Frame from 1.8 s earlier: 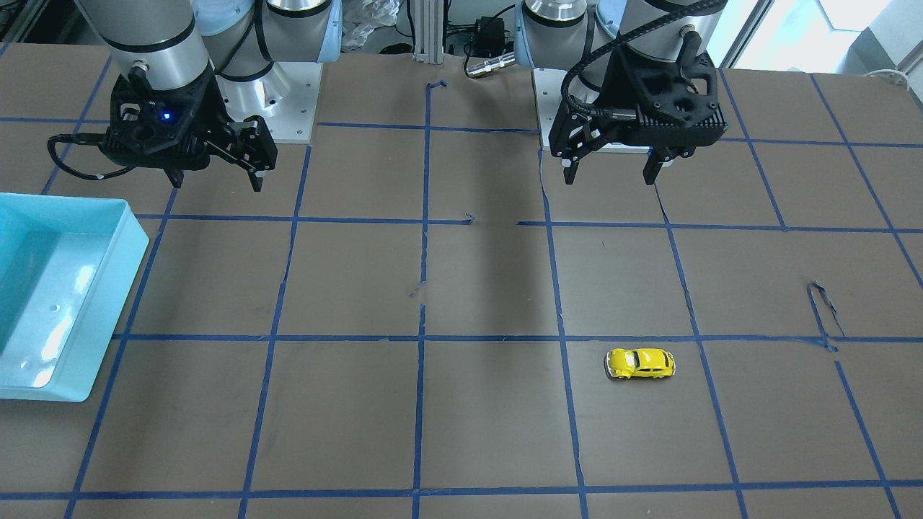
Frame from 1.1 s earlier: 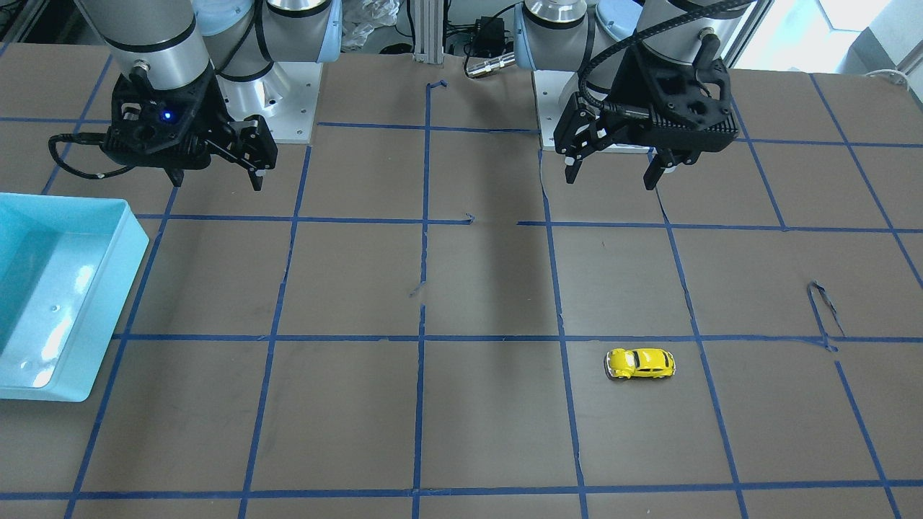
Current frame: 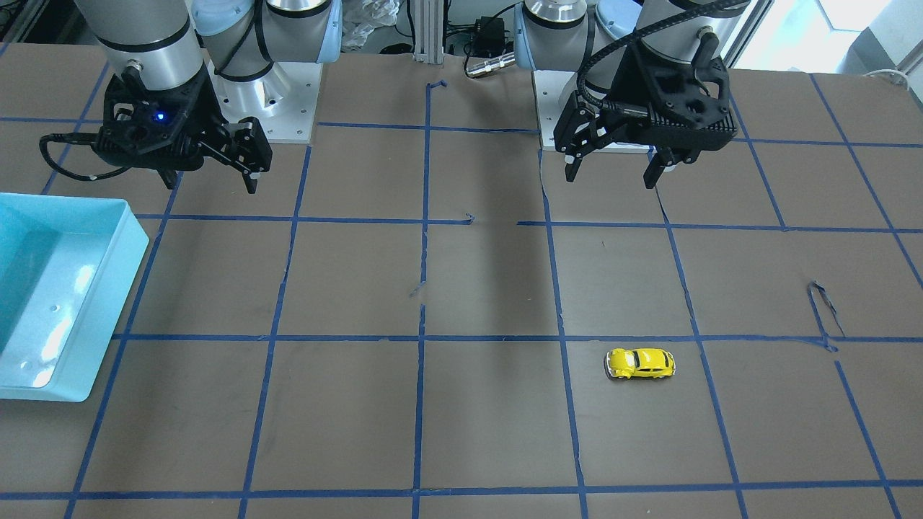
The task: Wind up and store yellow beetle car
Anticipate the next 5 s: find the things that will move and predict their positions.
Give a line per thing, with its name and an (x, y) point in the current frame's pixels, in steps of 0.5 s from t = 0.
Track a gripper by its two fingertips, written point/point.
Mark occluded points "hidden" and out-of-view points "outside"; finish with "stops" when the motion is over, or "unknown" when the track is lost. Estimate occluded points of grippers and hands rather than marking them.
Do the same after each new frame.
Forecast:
robot's left gripper: (643, 183)/(571, 176) (643, 185)/(571, 178) (643, 185)/(572, 179) (648, 186)/(576, 180) (649, 207)/(578, 191) (656, 278)/(604, 234) (665, 351)/(647, 292) (672, 393)/(669, 337) (656, 388)/(654, 338) (650, 384)/(648, 337) (649, 377)/(647, 341)

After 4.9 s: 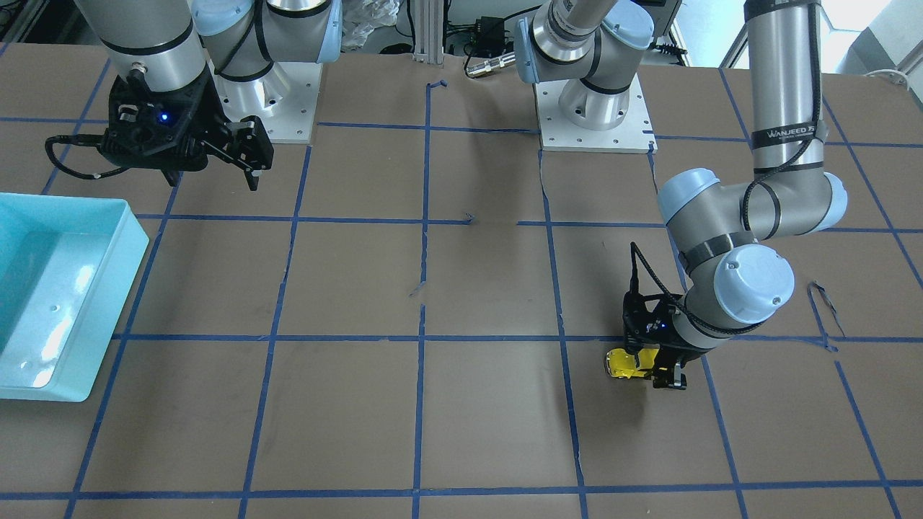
yellow beetle toy car: (640, 363) (640, 363) (640, 363) (646, 363) (655, 363) (665, 363) (676, 363) (680, 363) (682, 362) (662, 363) (561, 367)
robot's left gripper: (649, 378)/(647, 341) (648, 375)/(647, 343) (647, 370)/(646, 349) (648, 371)/(647, 350) (656, 372)/(654, 351) (676, 371)/(673, 350) (686, 370)/(683, 350) (698, 369)/(695, 348) (702, 368)/(699, 347) (710, 379)/(702, 333) (711, 381)/(702, 330)

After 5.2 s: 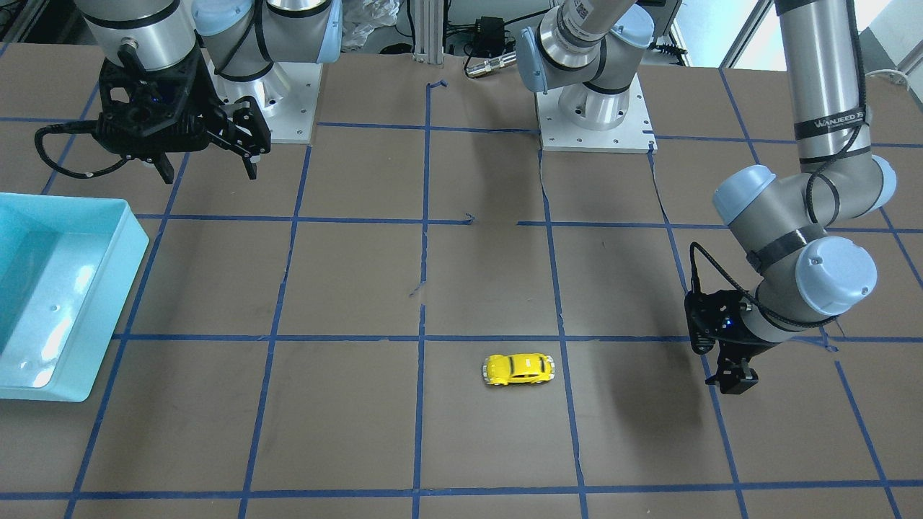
yellow beetle toy car: (518, 369) (401, 374) (306, 380) (288, 381) (288, 381) (288, 381) (288, 381) (288, 381) (282, 379) (262, 374) (243, 370)
robot's left gripper: (710, 381)/(700, 330) (702, 375)/(689, 324) (675, 332)/(648, 279) (657, 249)/(609, 207) (636, 196)/(570, 173) (643, 176)/(570, 166) (663, 167)/(591, 164) (666, 156)/(597, 157) stops
robot's right gripper: (250, 175)/(174, 178) (248, 175)/(172, 177) (244, 177)/(168, 179) (249, 204)/(175, 208) (258, 259)/(191, 284) (272, 296)/(223, 336) (287, 318)/(264, 367) (290, 336)/(278, 387) (296, 342)/(287, 391) (292, 362)/(288, 387) (256, 359)/(248, 386)

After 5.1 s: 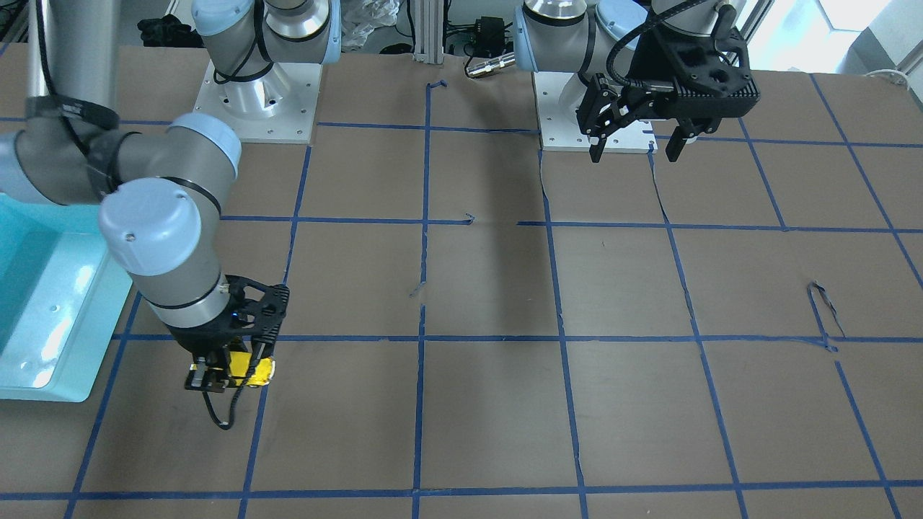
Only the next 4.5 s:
yellow beetle toy car: (239, 369) (131, 325) (23, 281) (19, 282) (41, 293) (47, 301) (50, 310) stops
robot's right gripper: (242, 354)/(233, 382) (112, 299)/(96, 329) outside (11, 268)/outside (40, 279)/(28, 304) (42, 276)/(26, 311) (12, 257)/outside outside (64, 176)/outside (173, 189)/(100, 187)

